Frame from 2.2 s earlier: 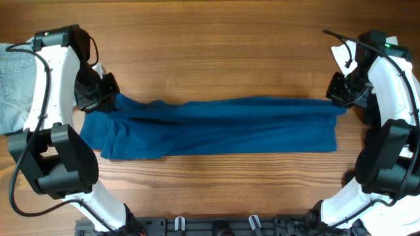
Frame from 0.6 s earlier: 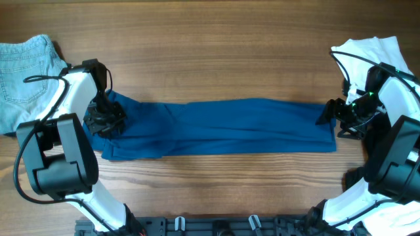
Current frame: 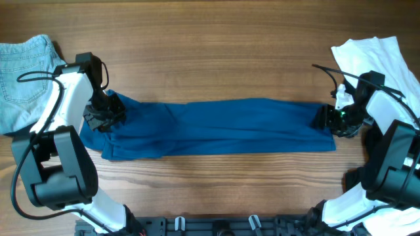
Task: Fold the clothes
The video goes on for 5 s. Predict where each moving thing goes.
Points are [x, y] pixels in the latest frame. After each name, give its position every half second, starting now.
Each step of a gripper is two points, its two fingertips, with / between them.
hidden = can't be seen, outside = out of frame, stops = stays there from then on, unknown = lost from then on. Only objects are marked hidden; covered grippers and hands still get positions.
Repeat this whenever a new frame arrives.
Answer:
blue shirt: [206, 128] [215, 125] [207, 125] [199, 126] [190, 127] [192, 127] [185, 126] [182, 124] [197, 123] [208, 123] [209, 123]
robot's left gripper: [113, 130]/[122, 125] [115, 124]/[123, 119] [117, 123]/[126, 117] [117, 123]/[126, 118] [112, 127]/[133, 114] [113, 141]/[136, 129] [127, 135]/[128, 134] [103, 107]/[105, 105] [195, 97]/[199, 97] [221, 102]/[225, 101] [174, 78]/[193, 74]
robot's right gripper: [311, 126]/[328, 131] [338, 109]/[339, 109] [266, 108]/[266, 108] [229, 118]/[237, 118] [246, 108]/[261, 109] [247, 110]/[265, 111] [248, 114]/[266, 115] [279, 105]/[297, 108] [279, 109]/[296, 111] [279, 111]/[297, 113] [255, 102]/[271, 102]

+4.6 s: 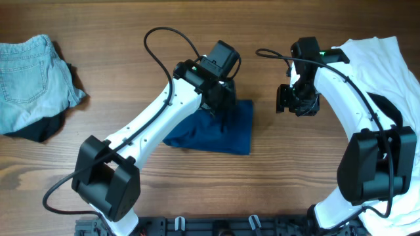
blue shirt: [210, 123] [209, 123] [208, 122] [209, 122] [209, 123] [214, 121] [225, 115] [199, 106] [134, 81] [69, 57] [36, 69]
robot's left gripper: [221, 103]/[228, 102] [147, 70]/[168, 62] [151, 92]/[172, 81] [153, 94]/[175, 85] [162, 80]/[185, 73] [162, 122]/[183, 117] [164, 86]/[192, 77] [206, 100]/[229, 97] [205, 90]/[207, 90] [64, 41]/[66, 40] [8, 58]/[9, 56]
robot's right gripper: [279, 111]/[297, 113] [243, 103]/[258, 102] [220, 117]/[221, 117] [262, 123]/[266, 123] [225, 118]/[232, 118] [246, 140]/[252, 141] [273, 86]/[282, 87] [271, 90]/[281, 91] [271, 91]/[281, 92] stops

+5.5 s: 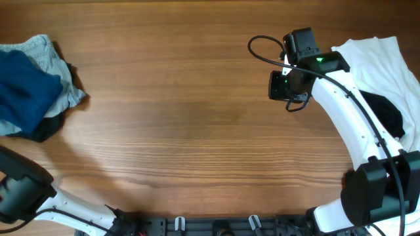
robot's left gripper: outside outside [20, 82]/[32, 61] [105, 44]/[132, 34] [126, 101]/[162, 100] [97, 140]/[139, 145] [101, 163]/[141, 167] [101, 163]/[141, 167] [101, 163]/[141, 167] [101, 163]/[141, 167] [96, 148]/[134, 145]
robot's right gripper: [271, 93]/[282, 95] [270, 93]/[283, 95] [271, 96]/[283, 98] [258, 81]/[287, 84] [265, 80]/[298, 84] [287, 135]/[321, 136] [297, 137]/[332, 140] [294, 120]/[330, 114] [289, 124]/[324, 118] stops

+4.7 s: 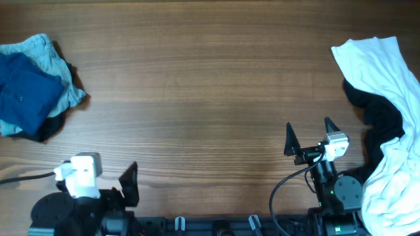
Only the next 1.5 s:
robot's left gripper: [94, 163]/[135, 163] [104, 130]/[139, 129] [108, 125]/[142, 125] [108, 125]/[142, 125]

